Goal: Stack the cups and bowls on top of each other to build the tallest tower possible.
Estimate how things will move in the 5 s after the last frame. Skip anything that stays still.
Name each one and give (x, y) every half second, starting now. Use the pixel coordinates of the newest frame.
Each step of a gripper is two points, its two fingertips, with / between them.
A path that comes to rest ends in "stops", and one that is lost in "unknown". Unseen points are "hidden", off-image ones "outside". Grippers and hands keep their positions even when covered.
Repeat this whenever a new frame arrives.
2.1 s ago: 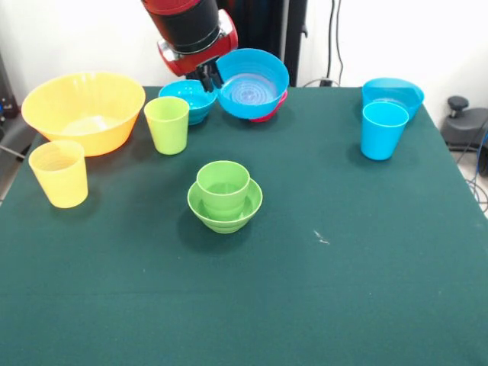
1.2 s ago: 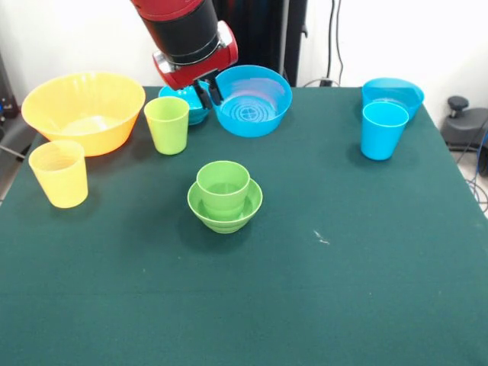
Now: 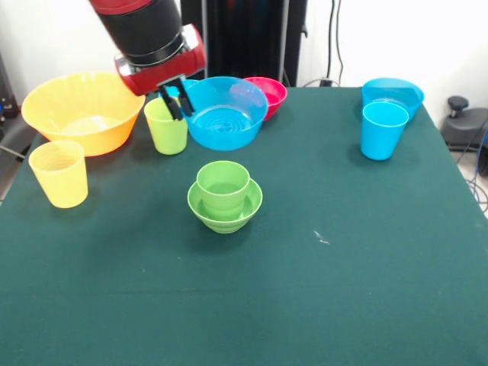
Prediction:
translucent blue bowl: (225, 114) (215, 123) (223, 132) (227, 138) (228, 143) (228, 149) (228, 151) (226, 152) stops
gripper: (187, 117)/(187, 117) (180, 127)/(180, 127) (189, 138)/(189, 138) (192, 144)/(192, 144) (193, 147)/(193, 147) (194, 154)/(194, 154) (194, 159)/(194, 159) (191, 161)/(191, 161) (187, 160)/(187, 160) (197, 156)/(170, 167) (195, 159)/(169, 169)

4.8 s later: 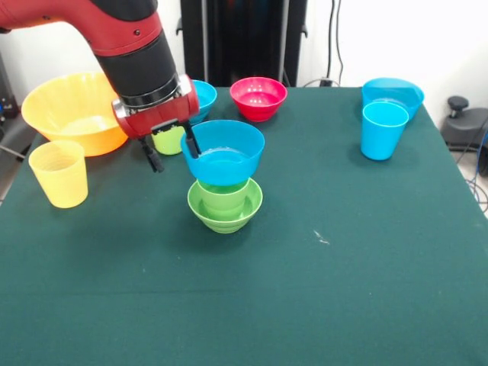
gripper: (195, 158)/(169, 168) (198, 160)/(171, 171) (203, 153)/(176, 165) (211, 126)/(184, 138) (206, 87)/(177, 102) (171, 91)/(144, 108) (167, 106)/(143, 124) (176, 110)/(154, 129) (167, 100)/(145, 120) (148, 106)/(127, 126) (120, 107)/(97, 124)

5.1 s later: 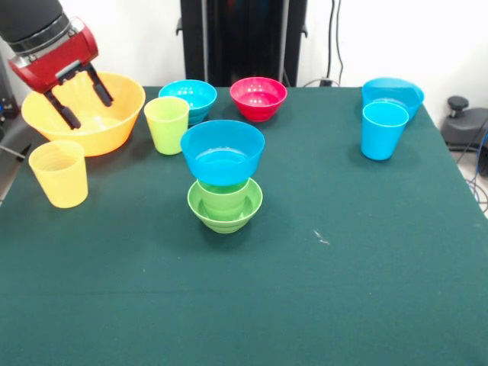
gripper: (117, 107)/(94, 124) (102, 107)/(78, 123) (102, 108)/(79, 124) (110, 118)/(89, 136) (104, 145)/(86, 164) (99, 156)/(83, 176) (91, 155)/(75, 174) (34, 130)/(12, 147) outside outside (34, 63)/(12, 70)

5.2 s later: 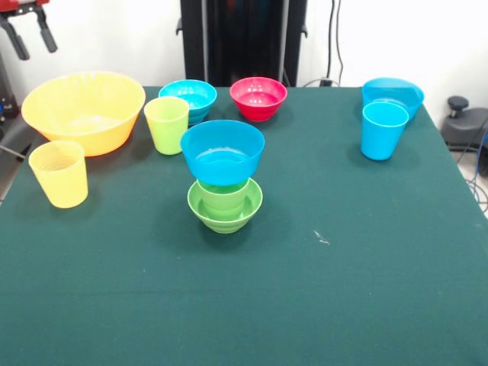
gripper: (56, 51)/(36, 56) (62, 47)/(42, 52) (77, 60)/(58, 66) (98, 81)/(81, 87) (104, 90)/(86, 97) (85, 96)/(66, 102) (69, 100)/(49, 105) (70, 102)/(51, 107) (61, 121)/(40, 126) (47, 131)/(26, 135) (48, 133)/(28, 137)

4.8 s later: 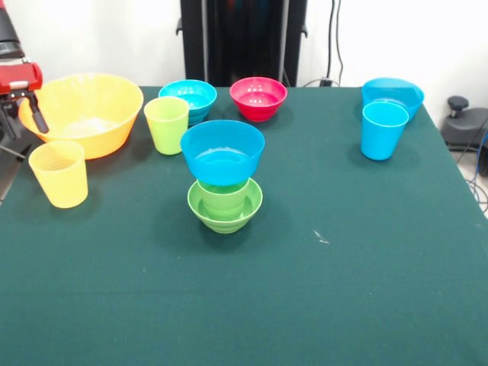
large yellow bowl: (82, 116) (82, 116) (82, 116) (85, 113) (90, 116) (91, 117) (95, 118) (118, 118) (149, 110) (153, 102) (155, 92)
lime green cup: (167, 125) (167, 125) (167, 125) (167, 125) (169, 125) (170, 125) (174, 125) (191, 129) (217, 140) stops
small blue bowl: (188, 101) (188, 101) (188, 101) (188, 101) (188, 101) (188, 101) (188, 101) (192, 100) (212, 93) (217, 90) (219, 86)
small red bowl: (258, 98) (258, 98) (258, 98) (258, 98) (258, 98) (258, 98) (258, 98) (260, 98) (267, 96) (271, 94) (272, 94)
gripper: (47, 132)/(26, 137) (49, 133)/(29, 138) (52, 133)/(32, 138) (66, 138)/(47, 143) (80, 152)/(64, 158) (83, 154)/(69, 161) (84, 155)/(68, 161) (93, 155)/(75, 161) (114, 134)/(109, 136) (114, 113)/(114, 113) (117, 102)/(117, 102)

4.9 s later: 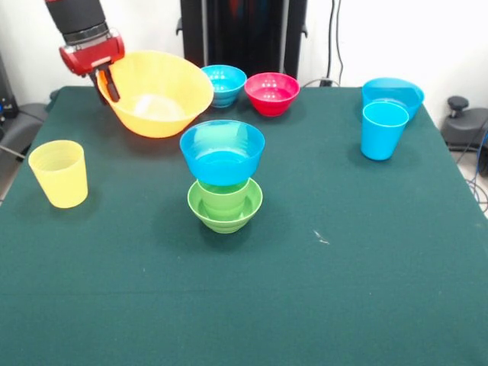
large yellow bowl: (156, 94) (151, 87) (147, 78) (151, 67) (153, 56) (154, 49) (157, 40) (168, 36) (179, 33) (183, 36) (175, 63)
gripper: (117, 101)/(117, 101) (112, 94)/(112, 94) (109, 88)/(109, 88) (118, 80)/(118, 80) (118, 70)/(118, 70) (117, 64)/(117, 64) (119, 58)/(119, 58) (126, 49)/(126, 49) (135, 41)/(135, 41) (144, 39)/(144, 39) (122, 77)/(122, 77)

